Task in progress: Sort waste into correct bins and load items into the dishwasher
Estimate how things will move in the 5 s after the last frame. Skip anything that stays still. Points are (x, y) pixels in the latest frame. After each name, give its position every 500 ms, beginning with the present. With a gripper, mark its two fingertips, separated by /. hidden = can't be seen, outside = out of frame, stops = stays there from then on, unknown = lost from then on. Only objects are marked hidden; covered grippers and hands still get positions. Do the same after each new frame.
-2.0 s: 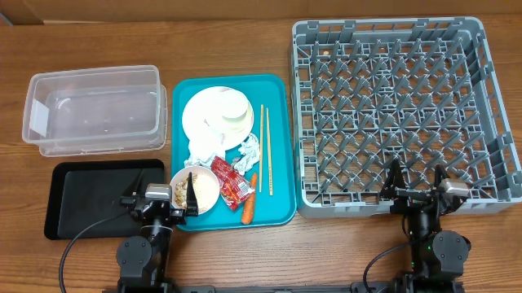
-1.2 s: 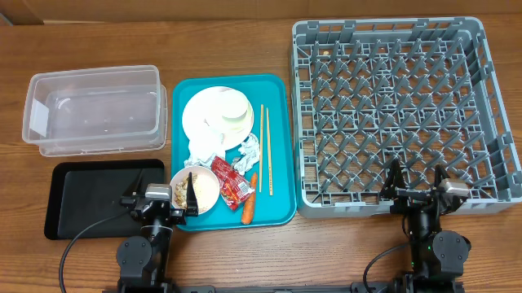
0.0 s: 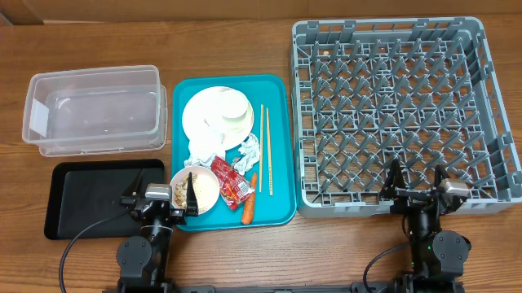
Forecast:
robot's left gripper: (144, 171)/(189, 174) (144, 171)/(189, 174) (144, 171)/(189, 174) (154, 171)/(197, 177) (138, 162)/(188, 171) (161, 141)/(203, 148) (180, 151)/(208, 153) (186, 138)/(211, 140) (191, 133)/(216, 137) (186, 139)/(213, 143) (196, 148)/(214, 151)

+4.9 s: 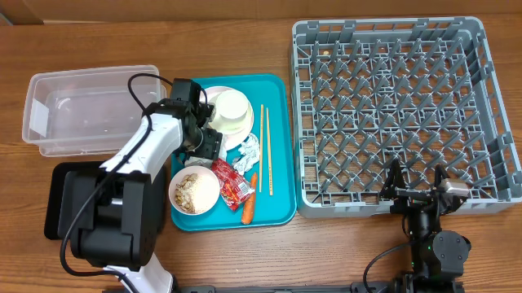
white paper napkin: (206, 147) (201, 150) (160, 136) (118, 123) (107, 119) (102, 117) (99, 116) hidden (99, 116) stops
crumpled white tissue: (247, 154) (252, 164) stops
white plate: (218, 118) (233, 129) stops
white cup: (232, 107) (245, 132) stops
robot's left gripper: (192, 148)/(216, 152) (203, 152)/(203, 152) (187, 122)/(190, 122) (115, 109)/(116, 109) (78, 115)/(82, 113) (61, 113)/(97, 93) (93, 108)/(131, 91) (168, 130)/(196, 127) (192, 156)/(219, 157) (196, 165)/(222, 167) (200, 164)/(223, 166)

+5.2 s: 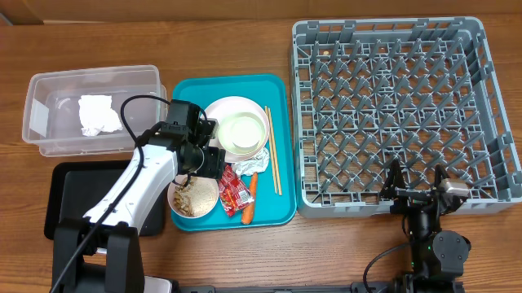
red snack wrapper: (233, 190) (233, 190) (233, 190) (233, 190) (232, 189) (231, 186) (203, 153) (161, 125) (126, 116) (118, 106) (116, 101)
robot's left gripper: (200, 165)/(223, 167) (208, 160)/(211, 160) (204, 156)/(211, 157) (206, 161)/(225, 165) (213, 169)/(222, 172) (217, 165)/(217, 165) (196, 130)/(196, 130) (131, 106)/(131, 106) (91, 108)/(91, 108) (76, 112)/(109, 92) (102, 105)/(138, 89)

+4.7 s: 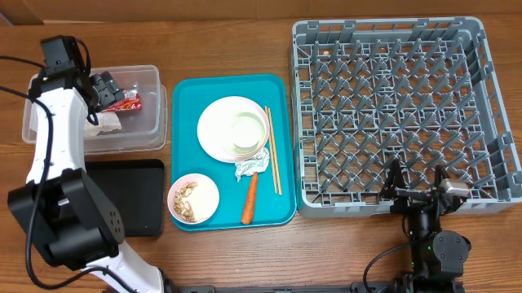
robot's left gripper: (76, 115)/(111, 95) (145, 116)/(175, 107) (211, 149)/(241, 154) (225, 159)/(249, 160) (228, 161)/(251, 163) (227, 162)/(249, 164) (232, 161)/(254, 165) (234, 163)/(254, 168) (237, 164)/(249, 167) (241, 165)/(245, 166) (241, 167)/(241, 167)

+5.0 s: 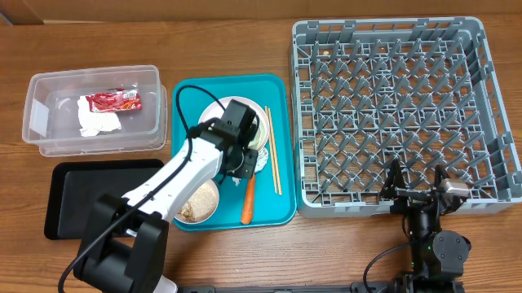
crumpled white tissue: (251, 164) (226, 133) (200, 101) (168, 107) (137, 113) (136, 119) stops
robot's left gripper: (241, 167)/(241, 167) (234, 139)/(235, 139) (181, 100)/(182, 100) (115, 97)/(116, 97) (125, 110)/(125, 110) (120, 115)/(130, 108) (122, 131)/(138, 122) (168, 160)/(172, 159) (206, 171)/(207, 171) (212, 184)/(217, 184) (213, 188)/(220, 187)

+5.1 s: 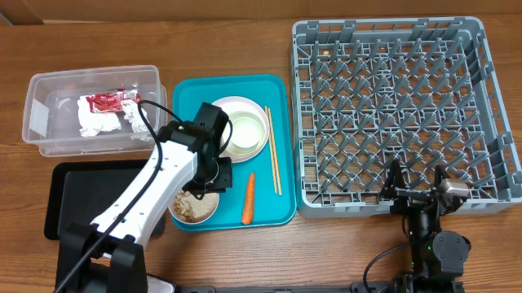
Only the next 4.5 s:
pink bowl with food scraps: (193, 199) (193, 199) (193, 199) (193, 199) (193, 199) (193, 199) (193, 199) (193, 199) (191, 196) (170, 177)
robot's left gripper: (213, 189)/(220, 188) (214, 189)/(223, 188) (214, 195)/(222, 194) (214, 195)/(221, 194) (215, 194)/(222, 193) (215, 194)/(222, 192) (216, 195)/(221, 194) (216, 197)/(217, 197) (214, 194)/(214, 194) (195, 171)/(195, 171)

